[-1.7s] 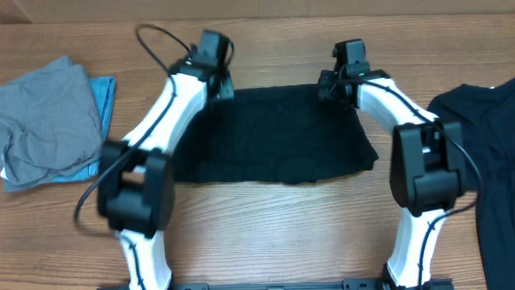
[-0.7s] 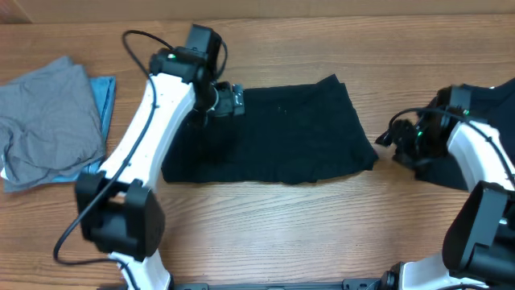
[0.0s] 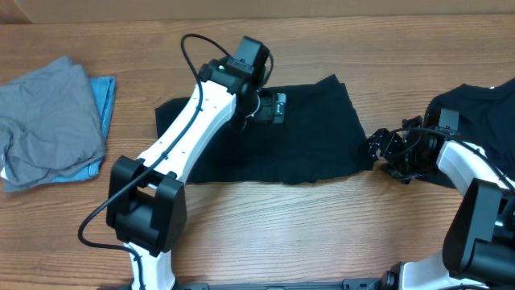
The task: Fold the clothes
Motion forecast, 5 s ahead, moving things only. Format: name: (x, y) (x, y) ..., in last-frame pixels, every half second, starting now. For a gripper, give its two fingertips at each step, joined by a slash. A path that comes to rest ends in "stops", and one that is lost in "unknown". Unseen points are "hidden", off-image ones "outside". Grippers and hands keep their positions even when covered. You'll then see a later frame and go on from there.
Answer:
robot's left gripper: (245, 118)/(282, 116) (260, 138)/(292, 136) (262, 137)/(294, 135) (262, 137)/(294, 135) (266, 136)/(291, 135) (271, 133)/(271, 133) (275, 174)/(275, 174) (267, 177)/(267, 177) (269, 175)/(269, 175) (269, 164)/(269, 164) (273, 159)/(273, 159)
robot's right gripper: (359, 149)/(381, 168) (354, 150)/(375, 166) (344, 149)/(357, 160) (341, 147)/(349, 154) (348, 156)/(348, 157) (358, 162)/(358, 163) stops

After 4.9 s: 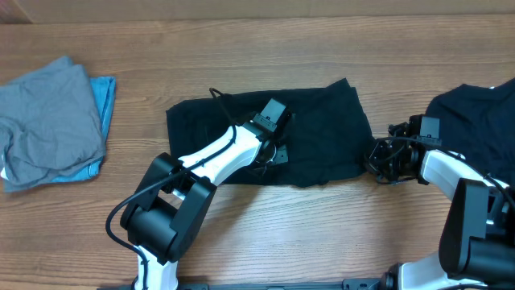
robot's left gripper: (273, 161)/(273, 161) (270, 146)/(271, 146) (268, 154)/(268, 154) (275, 130)/(277, 130) (273, 138)/(273, 138) (262, 118)/(262, 118) (263, 125)/(263, 125) (267, 110)/(267, 110) (263, 110)/(263, 110) (260, 107)/(260, 107) (258, 97)/(258, 97)

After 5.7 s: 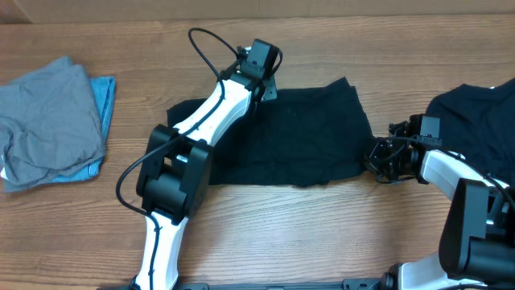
black garment: (270, 137) (270, 137) (270, 135) (267, 134) (260, 133) (244, 136) (238, 138) (229, 138) (224, 137) (220, 138) (215, 140)
robot's left gripper: (257, 87)/(258, 87) (257, 91)/(257, 91) (249, 85)/(249, 85) (217, 97)/(217, 97) (188, 109)/(188, 109) (153, 119)/(153, 119) (138, 142)/(138, 142) (141, 140)/(141, 140) stops
robot's right gripper: (358, 161)/(359, 161) (358, 161)/(358, 161) (358, 150)/(359, 151) (359, 141)/(360, 141) (334, 131)/(334, 131) (293, 138)/(293, 137) (287, 155)/(288, 155) (268, 120)/(269, 120) (232, 144)/(233, 144) (209, 159)/(209, 159) (198, 153)/(199, 152)

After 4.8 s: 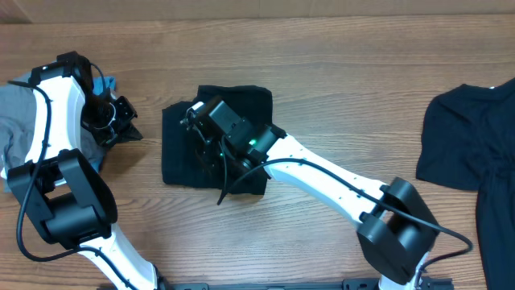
black garment: (217, 139) (212, 140) (212, 141) (211, 144) (210, 145) (208, 146) (208, 146) (208, 146) (208, 146) (206, 146) (200, 145)
robot's left gripper: (141, 138)/(141, 138) (140, 138)/(140, 138) (140, 138)/(140, 138) (140, 138)/(140, 138) (140, 139)/(141, 138) (144, 126)/(147, 124) (161, 100)/(178, 93) (171, 99)/(187, 94) (183, 106)/(189, 104) (179, 100)/(180, 100) (156, 107)/(158, 107)
robot's right gripper: (201, 157)/(201, 156) (193, 154)/(194, 153) (190, 152)/(190, 152) (189, 166)/(190, 166) (169, 188)/(193, 164) (214, 152)/(247, 134) (255, 135)/(289, 123) (264, 130)/(299, 120) stops

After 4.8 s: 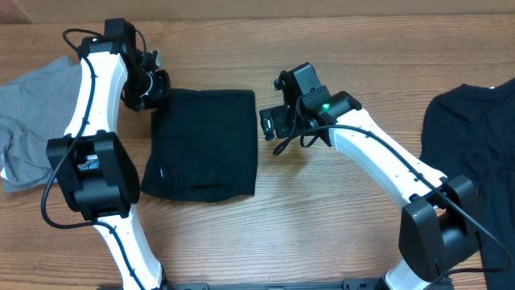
robot's left gripper: (167, 104)/(167, 104) (136, 122)/(157, 115) (179, 99)/(192, 96) (214, 125)/(214, 125) (219, 140)/(220, 140) (221, 147)/(221, 147) (221, 147)/(222, 147) (221, 147)/(222, 147) (221, 147)/(221, 147) (221, 147)/(222, 147) (214, 107)/(214, 107)
robot's right gripper: (264, 130)/(299, 120) (264, 132)/(297, 122) (258, 137)/(258, 136) (231, 161)/(231, 161) (211, 181)/(211, 181) (214, 186)/(214, 186) (204, 215)/(204, 215) (201, 183)/(201, 183) (220, 164)/(220, 164) (222, 177)/(222, 177) (222, 178)/(222, 178)

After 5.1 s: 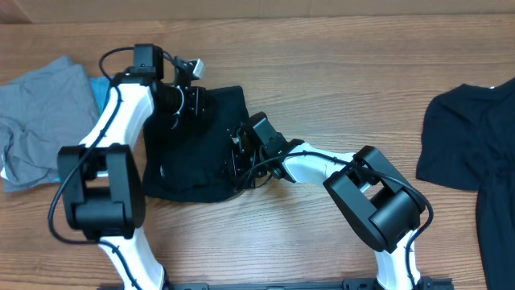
robot's left gripper: (216, 107)/(216, 107) (221, 125)/(221, 125) (217, 83)/(217, 83) (228, 101)/(228, 101) (226, 93)/(229, 92) (196, 93)/(200, 91) (183, 114)/(187, 112) (148, 78)/(152, 76) (132, 136)/(165, 120) (141, 160)/(177, 142) (137, 166)/(172, 149)
robot's right gripper: (221, 178)/(221, 178) (221, 178)/(221, 178) (221, 178)/(221, 178) (221, 178)/(221, 178) (221, 178)/(221, 178) (220, 178)/(220, 178) (220, 178)/(220, 178) (219, 178)/(220, 178) (219, 170)/(231, 164) (274, 141)/(298, 139) (250, 135)/(267, 127)

